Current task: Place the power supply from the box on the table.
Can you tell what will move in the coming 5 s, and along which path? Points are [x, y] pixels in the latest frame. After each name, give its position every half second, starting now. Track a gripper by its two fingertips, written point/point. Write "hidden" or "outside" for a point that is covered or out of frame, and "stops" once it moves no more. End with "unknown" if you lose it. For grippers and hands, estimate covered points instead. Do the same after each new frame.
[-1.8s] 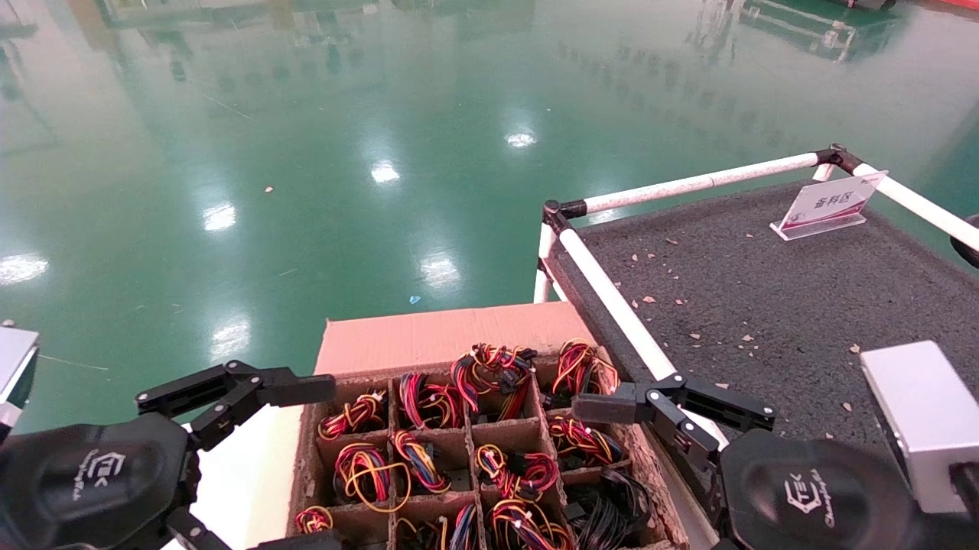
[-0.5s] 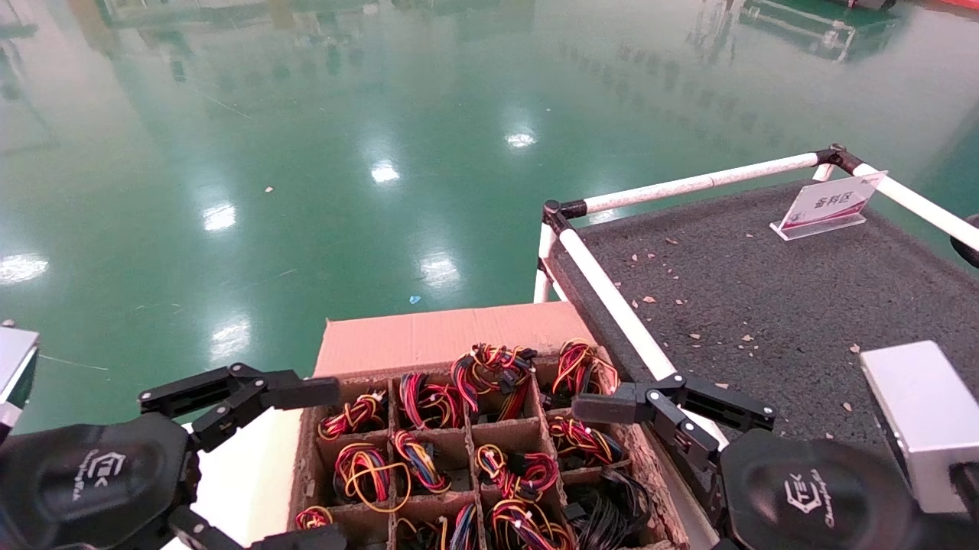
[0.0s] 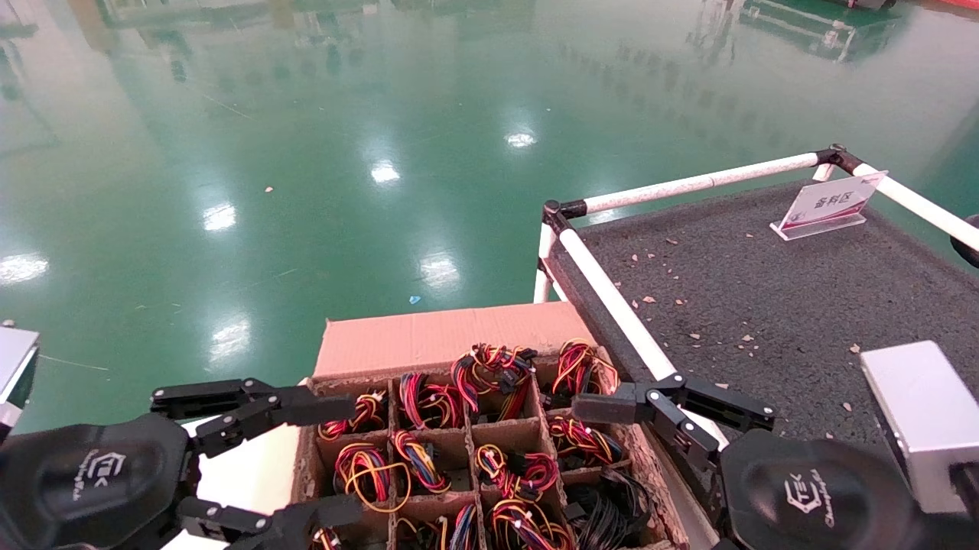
robot's left gripper: [270, 508]/[275, 415] [284, 474]/[285, 438] [286, 459]/[286, 451] [286, 460]/[286, 450] [283, 478]/[284, 435] [268, 512]/[273, 412] [253, 533]/[262, 402] stops
robot's right gripper: outside/[575, 448] outside/[575, 448] outside/[575, 448] outside/[574, 448] outside/[520, 429] [472, 483]/[488, 396] [481, 429]/[501, 361] [482, 414]/[502, 354] [480, 406]/[500, 352] [481, 397]/[497, 357] [481, 388]/[488, 372]

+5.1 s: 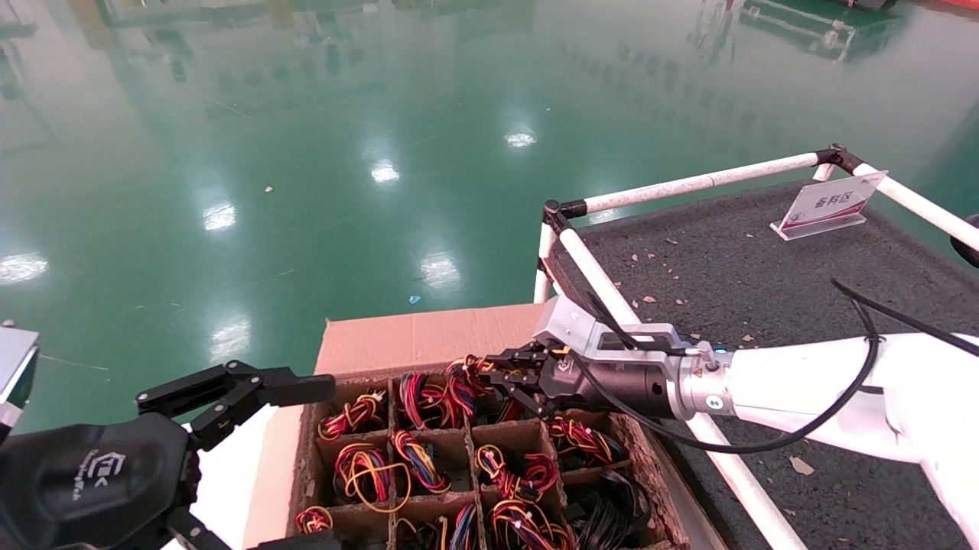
grey power supply with coloured cables: [494, 403] [494, 385] [526, 254] [576, 215] [639, 237] [616, 217] [597, 206] [612, 202] [618, 202] stops
robot's right gripper: [479, 383]/[484, 370] [479, 294]/[482, 288] [545, 99]/[549, 94] [657, 35]/[661, 32] [645, 111]/[649, 109] [615, 92]/[619, 90] [616, 116]/[620, 114] [650, 119]/[653, 118] [657, 120]/[662, 118] [653, 122]/[666, 116] [641, 127]/[675, 113]

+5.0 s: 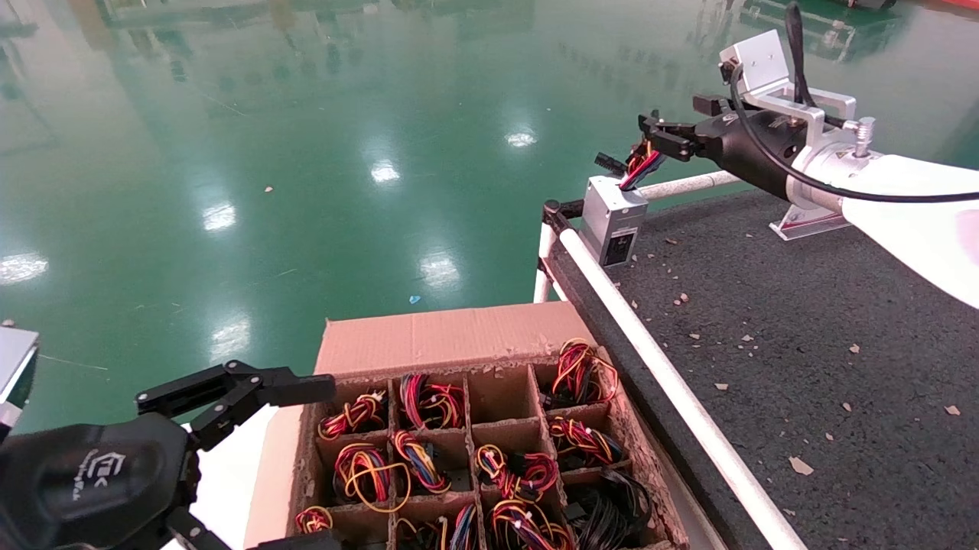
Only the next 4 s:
robot's right gripper: [641, 127]/[675, 113] [624, 144]/[671, 120] [605, 193]/[650, 156] [578, 320]/[610, 253] outside/[574, 439] outside/[572, 467] outside/[573, 452] outside/[573, 448] outside/[573, 446]

